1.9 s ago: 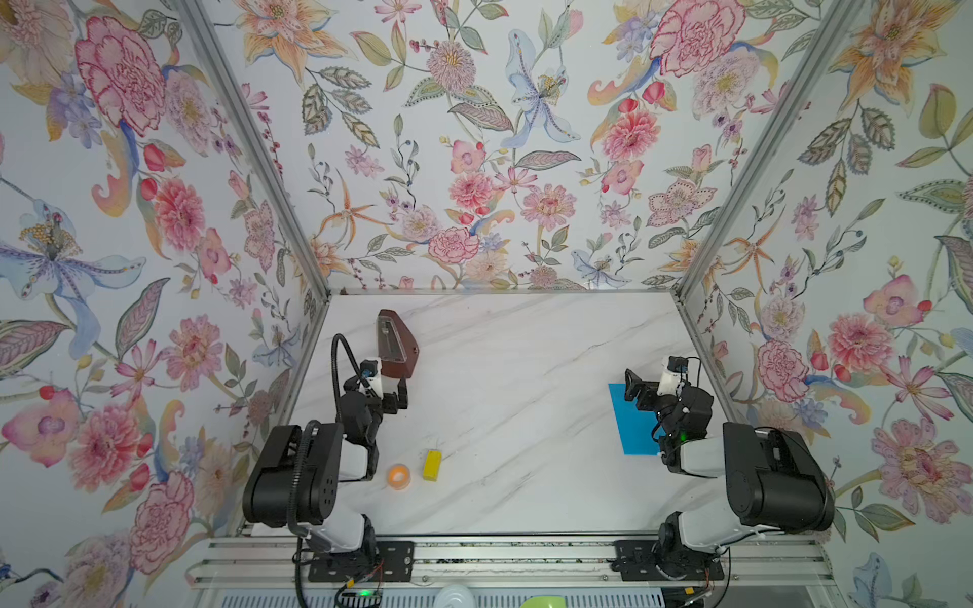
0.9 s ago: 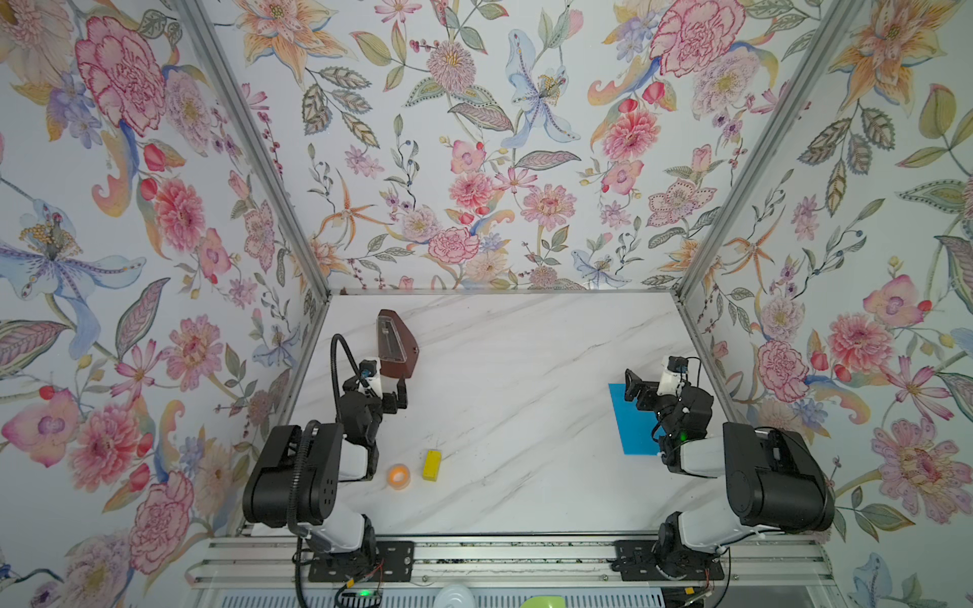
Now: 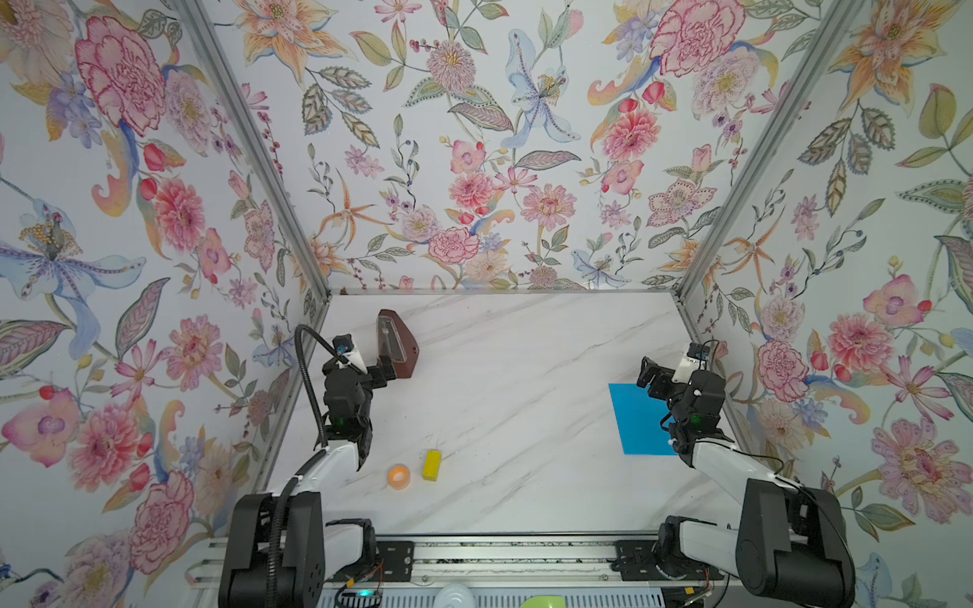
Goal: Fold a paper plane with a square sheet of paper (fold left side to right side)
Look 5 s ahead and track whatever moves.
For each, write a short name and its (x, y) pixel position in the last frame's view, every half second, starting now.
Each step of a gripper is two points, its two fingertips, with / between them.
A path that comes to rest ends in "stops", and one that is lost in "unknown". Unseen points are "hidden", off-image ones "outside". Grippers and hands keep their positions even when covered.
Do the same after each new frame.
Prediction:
blue square paper: (655, 420) (655, 420) (655, 418) (599, 413) (538, 403) (526, 401) stops
left gripper: (386, 356)/(354, 354) (398, 345)/(372, 339) (421, 350)/(400, 345) (436, 351)/(421, 347) (453, 361)/(440, 354) (478, 372)/(467, 362) (496, 377)/(485, 366) (496, 386)/(488, 374) (499, 400)/(494, 390) (500, 409)/(497, 400) (500, 409)/(497, 400)
right gripper: (645, 357)/(669, 363) (631, 382)/(646, 372) (619, 401)/(634, 386) (562, 400)/(579, 383) (504, 391)/(521, 373) (520, 380)/(539, 363) (541, 407)/(559, 388) (541, 410)/(561, 391) (549, 402)/(568, 381) (552, 396)/(569, 373) (546, 392)/(559, 368)

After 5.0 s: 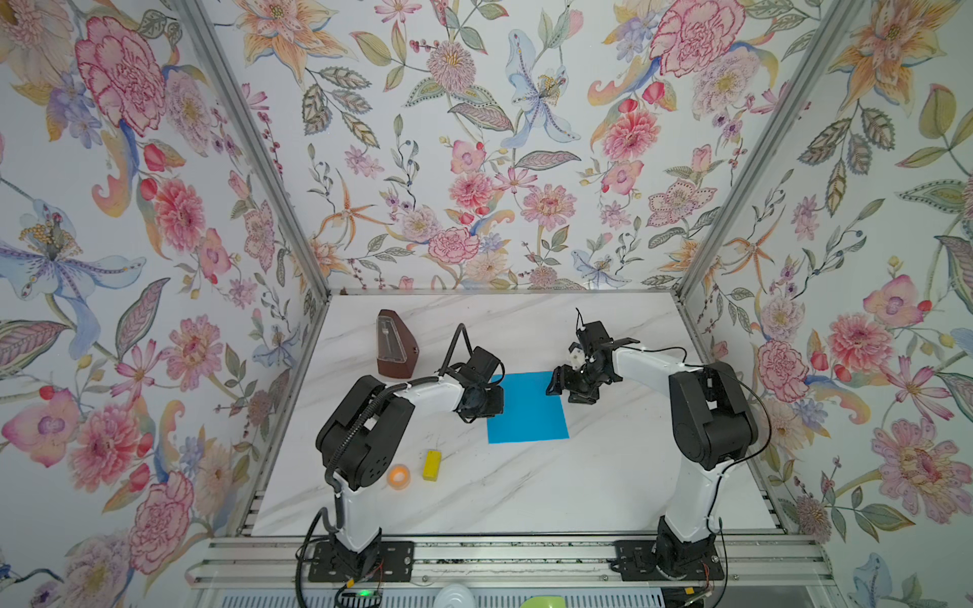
blue square paper: (526, 406) (520, 405) (516, 403) (513, 402) (513, 402) (521, 403) (524, 403) (525, 404) (526, 404) (527, 406) (551, 381)
left gripper: (500, 409)/(497, 400) (501, 409)/(498, 400) (502, 408)/(499, 400) (502, 408)/(499, 400) (502, 407)/(499, 400) (502, 406)/(499, 399) (502, 406)/(499, 398) (502, 406)/(499, 398) (502, 406)/(499, 398) (501, 405)/(498, 397) (494, 386)/(497, 369)
right gripper: (547, 392)/(559, 368) (533, 396)/(547, 371) (522, 392)/(541, 371) (512, 386)/(536, 370) (515, 400)/(542, 386) (530, 400)/(555, 390) (539, 398)/(559, 391) (545, 398)/(560, 393) (547, 400)/(560, 395) (552, 403)/(557, 399) (561, 378)/(564, 375)

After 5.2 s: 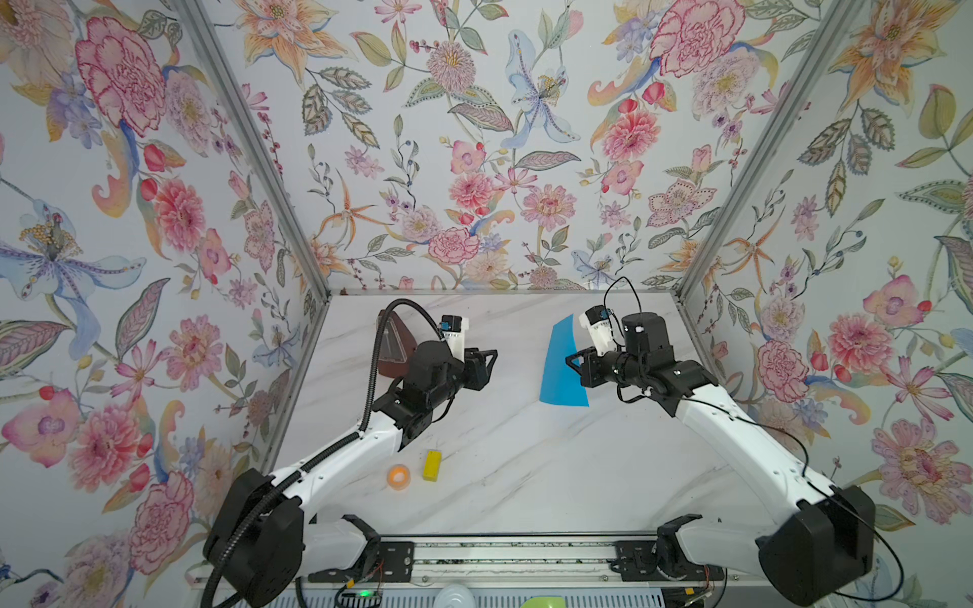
blue square paper: (567, 363) (570, 348) (559, 369) (548, 368) (549, 351) (541, 371) (533, 395) (523, 413) (513, 418) (502, 424) (504, 423)
left gripper: (490, 374)/(497, 351) (511, 356)/(491, 337) (512, 359)/(499, 336) (504, 366)/(501, 340) (507, 355)/(507, 349) (505, 373)/(505, 368) (501, 393)/(501, 388) (496, 409)/(496, 405) (486, 412)/(485, 407) (477, 415)/(475, 410) (488, 414)/(486, 410)
right gripper: (566, 360)/(569, 357) (588, 368)/(591, 365) (587, 366)/(590, 363) (591, 371)/(597, 365) (586, 364)/(588, 361) (570, 373)/(572, 369) (554, 383)/(557, 379) (539, 395)/(542, 391) (535, 409)/(538, 405) (531, 422)/(534, 419) (529, 421)/(532, 418)

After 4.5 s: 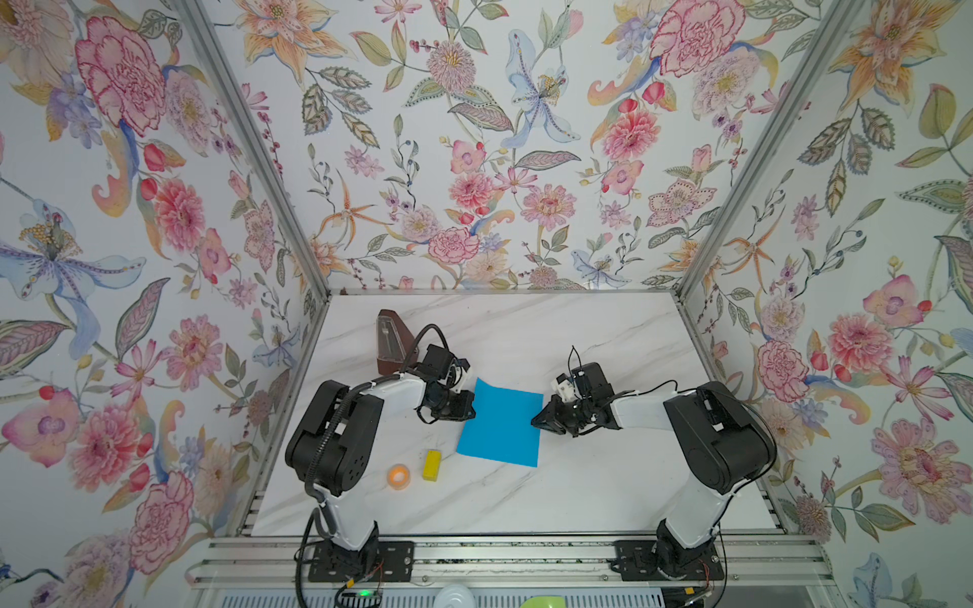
left gripper: (476, 415)/(474, 410) (489, 414)/(487, 410) (502, 413)/(500, 409) (526, 408)/(525, 404) (526, 407)/(525, 404) (526, 407)/(525, 404) (526, 407)/(525, 404) (526, 407)/(525, 404) (521, 409)/(520, 406) (514, 418)/(512, 413) (513, 419)/(511, 416)

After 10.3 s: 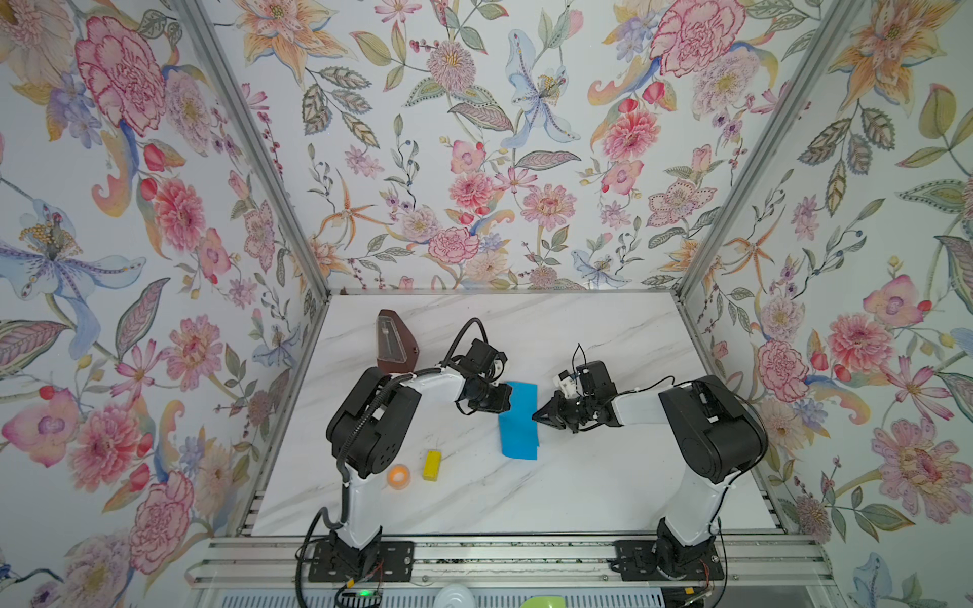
left gripper: (509, 409)/(509, 404) (501, 407)/(503, 402) (496, 401)/(498, 398) (504, 402)/(506, 398) (497, 396)/(499, 392) (498, 395)/(499, 390) (502, 393)/(503, 388) (494, 387)/(496, 384) (502, 399)/(503, 395) (503, 415)/(505, 411) (496, 429)/(499, 426)

